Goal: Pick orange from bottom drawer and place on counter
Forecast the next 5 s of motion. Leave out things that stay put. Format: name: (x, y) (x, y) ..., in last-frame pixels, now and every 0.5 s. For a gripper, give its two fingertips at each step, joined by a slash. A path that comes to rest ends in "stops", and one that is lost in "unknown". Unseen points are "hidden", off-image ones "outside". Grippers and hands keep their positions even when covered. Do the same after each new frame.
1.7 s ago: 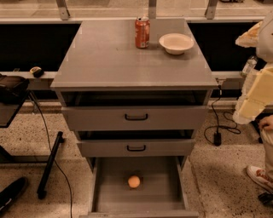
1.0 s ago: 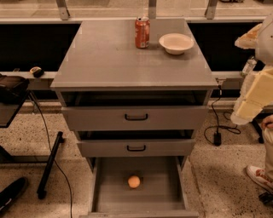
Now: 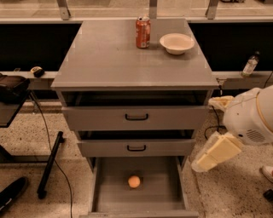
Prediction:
robot gripper: (209, 101)/(194, 168) (200, 113)/(184, 175) (188, 122)/(169, 179) (177, 129)/(158, 183) (171, 143)/(154, 193) (169, 153)/(152, 196) (175, 146)/(158, 188) (159, 146)/(146, 185) (153, 152)/(141, 188) (149, 156)/(138, 191) (148, 158)/(137, 192)

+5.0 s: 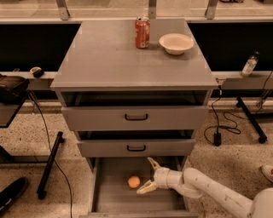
orange: (134, 182) (134, 182) (134, 182) (134, 182) (135, 180) (135, 178) (147, 178) (160, 179) (163, 180) (163, 168) (165, 146)
robot gripper: (148, 158)/(137, 192) (145, 162)/(134, 195) (142, 166)/(130, 197) (138, 170)/(128, 196) (137, 171)/(129, 191) (136, 170)/(130, 185) (147, 169)/(142, 185) (158, 169)/(155, 188) (160, 169)/(159, 190) (159, 157)/(159, 179) (159, 136)/(162, 158)

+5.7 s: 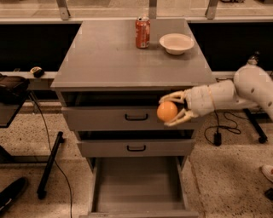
orange: (167, 112) (171, 105) (176, 98) (175, 100) (174, 105) (173, 125) (168, 137) (175, 116) (182, 98) (187, 87) (187, 87)
robot gripper: (160, 101)/(165, 124) (163, 95)/(170, 118) (167, 88)/(174, 111) (167, 91)/(173, 113) (166, 95)/(172, 118) (165, 114)/(169, 137) (161, 126)/(165, 149) (168, 105)/(170, 128) (176, 87)/(176, 110) (182, 76)/(181, 99) (182, 76)/(181, 99)

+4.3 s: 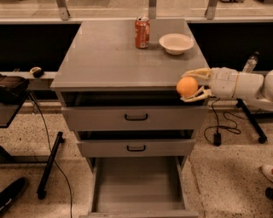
orange: (187, 87) (187, 87) (187, 87) (189, 81) (196, 66) (201, 56) (196, 52) (188, 52) (181, 57) (177, 62) (177, 64)
robot gripper: (182, 76)/(181, 99) (182, 76)/(181, 99) (181, 76)/(180, 99) (183, 70)/(182, 93) (191, 54)/(189, 79) (196, 43)/(192, 69) (193, 40)/(186, 64) (187, 42)/(178, 63) (181, 49)/(172, 67) (178, 53)/(169, 72) (179, 55)/(169, 75)

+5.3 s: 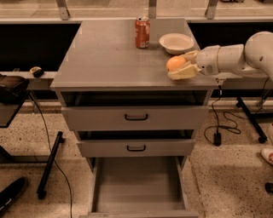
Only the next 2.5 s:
robot gripper: (178, 57)/(168, 76) (178, 59)/(168, 77) (178, 58)/(168, 77) (179, 57)/(168, 76) (186, 51)/(168, 83) (191, 45)/(174, 80)

